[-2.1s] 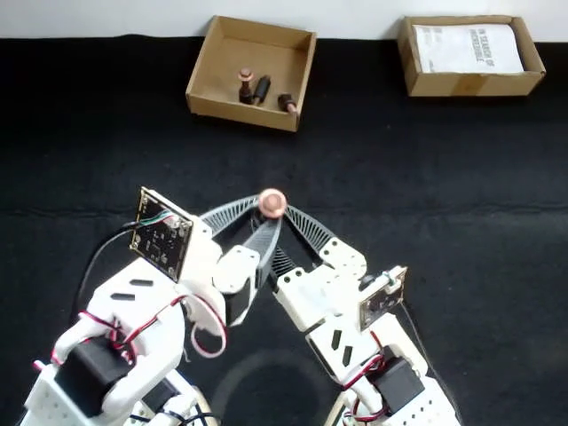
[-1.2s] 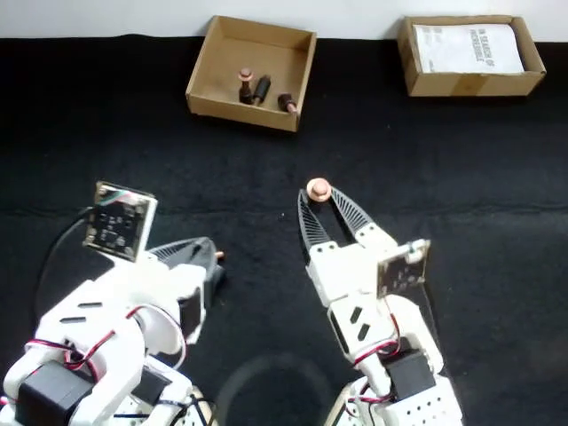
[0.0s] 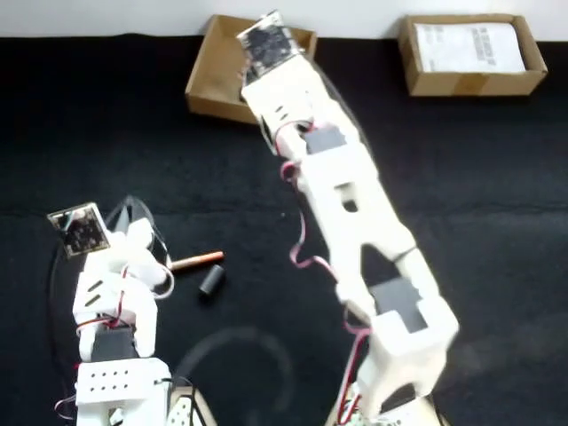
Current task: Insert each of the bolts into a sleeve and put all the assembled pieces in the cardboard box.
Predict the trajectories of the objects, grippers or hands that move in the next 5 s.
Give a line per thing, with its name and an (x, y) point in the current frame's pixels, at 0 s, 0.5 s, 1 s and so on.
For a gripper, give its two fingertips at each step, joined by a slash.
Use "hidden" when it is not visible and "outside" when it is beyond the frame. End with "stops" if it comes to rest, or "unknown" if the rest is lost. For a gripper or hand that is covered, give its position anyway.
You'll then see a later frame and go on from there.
copper bolt: hidden hidden (258, 71) hidden (267, 56) (269, 61) (273, 71) stops
black sleeve: hidden hidden (270, 71) hidden (279, 56) hidden (279, 71) stops
left gripper: (128, 198)/(135, 200) (129, 215)/(136, 216) (130, 223)/(137, 223) (131, 225)/(138, 226) (121, 229)/(129, 230) (71, 247)/(82, 246) (60, 255)/(75, 254) (60, 262)/(73, 260) (59, 273)/(71, 269) stops
right gripper: (244, 78)/(262, 68) (256, 82)/(268, 67) (262, 82)/(272, 65) (260, 79)/(284, 63) (263, 87)/(297, 77) (243, 103)/(278, 96) (215, 184)/(250, 181) (187, 241)/(223, 241) (191, 263)/(226, 265) (191, 274)/(226, 279) (191, 274)/(225, 281)

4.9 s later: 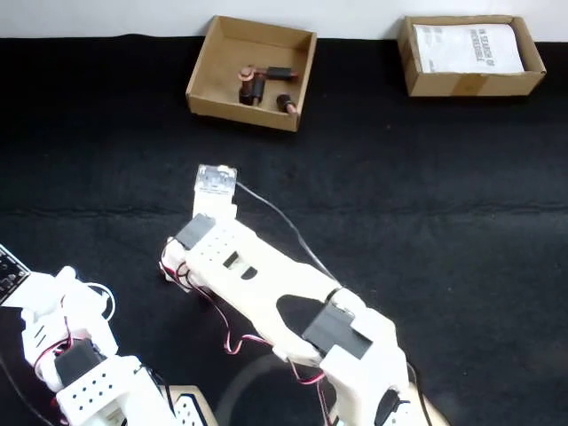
copper bolt: hidden hidden hidden (191, 262) (191, 262) (191, 262) (191, 262) (191, 262) (190, 245) (196, 223) (204, 209)
black sleeve: hidden hidden hidden hidden hidden hidden (299, 186) (319, 182) (330, 189) stops
left gripper: (59, 273)/(71, 269) (59, 273)/(71, 269) (59, 273)/(71, 269) (59, 275)/(71, 271) (74, 286)/(85, 283) (91, 278)/(105, 276) (111, 267)/(127, 268) (150, 280)/(162, 286) (165, 236)/(172, 259) (172, 211)/(179, 227) (184, 197)/(199, 202)
right gripper: (190, 274)/(225, 281) (195, 274)/(225, 280) (201, 275)/(220, 282) (204, 273)/(223, 280) (210, 206)/(230, 211) (262, 191)/(283, 195) (292, 189)/(312, 186) (311, 186)/(330, 176) (320, 193)/(337, 179) stops

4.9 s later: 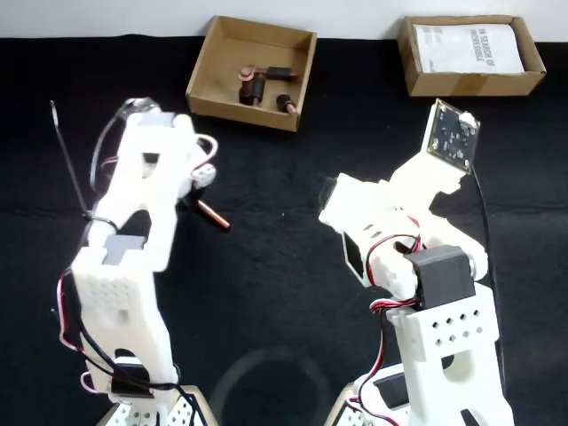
copper bolt: (204, 209) (203, 209) (202, 209) (203, 207) (189, 200) (180, 159) (184, 138) (196, 137) (208, 135) (272, 144) (298, 157)
black sleeve: (330, 190) (326, 193) (326, 193) hidden (315, 179) (301, 187) (293, 192) (292, 194) (291, 196) hidden hidden
left gripper: (184, 197)/(194, 205) (187, 197)/(220, 191) (184, 202)/(213, 198) (189, 201)/(206, 197) (179, 193)/(191, 189) (171, 151)/(183, 147) (176, 133)/(189, 131) (188, 136)/(202, 138) (201, 140)/(216, 146) (265, 145)/(281, 149) (291, 156)/(309, 161)
right gripper: (320, 193)/(337, 180) (317, 198)/(334, 183) (316, 199)/(334, 184) (319, 202)/(337, 191) (307, 183)/(328, 179) (290, 186)/(311, 182) (282, 191)/(303, 186) (281, 194)/(302, 188) (280, 196)/(301, 190) stops

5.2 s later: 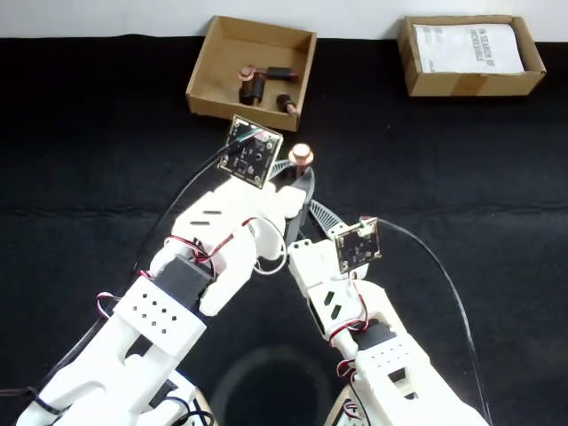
copper bolt: (298, 164) (294, 167) (290, 171) (287, 178) (290, 200) (294, 195) (287, 167) (281, 114) (277, 55) (254, 72) (238, 89)
black sleeve: hidden hidden hidden hidden (290, 211) (293, 202) (291, 161) hidden hidden (252, 69) (237, 87)
left gripper: (291, 162)/(310, 168) (286, 165)/(305, 170) (282, 168)/(300, 173) (278, 175)/(298, 181) (276, 199)/(306, 211) (253, 244)/(295, 262) (182, 252)/(239, 261) (148, 248)/(203, 245) (125, 243)/(175, 229) (127, 255)/(177, 241) (128, 256)/(178, 243)
right gripper: (280, 199)/(300, 193) (279, 199)/(300, 194) (279, 199)/(299, 195) (279, 201)/(299, 196) (279, 207)/(301, 200) (282, 197)/(304, 192) (280, 152)/(304, 154) (274, 101)/(298, 102) (268, 51)/(290, 48) (245, 76)/(261, 64) (234, 90)/(254, 75)

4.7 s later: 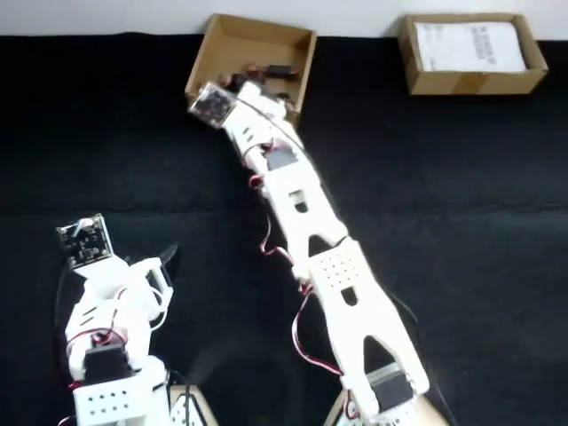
copper bolt: (243, 86) (235, 91) (226, 95) stops
black sleeve: (240, 83) (234, 90) (228, 97) stops
left gripper: (128, 256)/(177, 243) (128, 256)/(178, 243) (129, 256)/(178, 243) (130, 257)/(179, 244) (130, 257)/(179, 244) (136, 264)/(186, 252) (149, 278)/(199, 272) (159, 287)/(208, 283) (161, 291)/(189, 291) (162, 293)/(173, 296) (162, 293)/(173, 296)
right gripper: (235, 92)/(247, 77) (234, 89)/(259, 73) (233, 85)/(271, 68) (278, 59)/(324, 47) (323, 32)/(377, 26) (423, 119)/(485, 107) (382, 239)/(425, 233) (365, 264)/(394, 265) (360, 285)/(378, 286) (359, 297)/(371, 298) (359, 299)/(371, 300)

